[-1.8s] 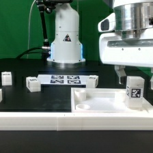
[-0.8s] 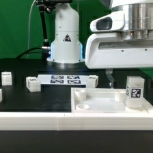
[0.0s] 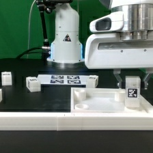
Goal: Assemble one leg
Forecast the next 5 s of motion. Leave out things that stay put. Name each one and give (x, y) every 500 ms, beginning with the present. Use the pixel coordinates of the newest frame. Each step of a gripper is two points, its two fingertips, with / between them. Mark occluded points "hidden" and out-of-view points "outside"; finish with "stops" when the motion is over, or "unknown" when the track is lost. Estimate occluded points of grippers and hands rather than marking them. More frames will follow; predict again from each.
white table leg with tags: (133, 93) (135, 93) (136, 94) stops
gripper: (126, 88)/(140, 88) (129, 88)/(140, 90) (131, 88)/(137, 90) (129, 87)/(139, 92) (123, 86)/(143, 91) (124, 85)/(152, 89) (122, 85)/outside (128, 86)/(147, 86) (130, 86)/(144, 86) (131, 85)/(144, 87) (133, 85)/(141, 88)

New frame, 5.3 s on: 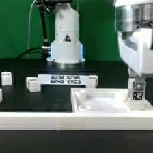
gripper: (135, 85)/(138, 88) (138, 85)/(138, 89) (136, 83)/(142, 92) (128, 84)/(149, 91) (126, 85)/outside (121, 86)/(151, 88) (129, 87)/(143, 88) (131, 86)/(143, 88) (133, 86)/(140, 89) (136, 86)/(136, 90) (137, 84)/(136, 91)

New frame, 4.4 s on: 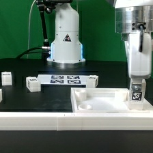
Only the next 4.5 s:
white table leg with tags: (137, 95) (137, 95) (137, 95) (137, 95) (137, 95) (137, 95) (133, 94) (133, 95) (136, 95) (135, 95)
gripper: (136, 86)/(137, 90) (136, 86)/(136, 90) (133, 84)/(138, 92) (128, 84)/(150, 90) (123, 89)/(151, 94) (118, 89)/(148, 92) (126, 90)/(139, 92) (127, 91)/(139, 93) (133, 90)/(138, 93) (135, 90)/(136, 94)

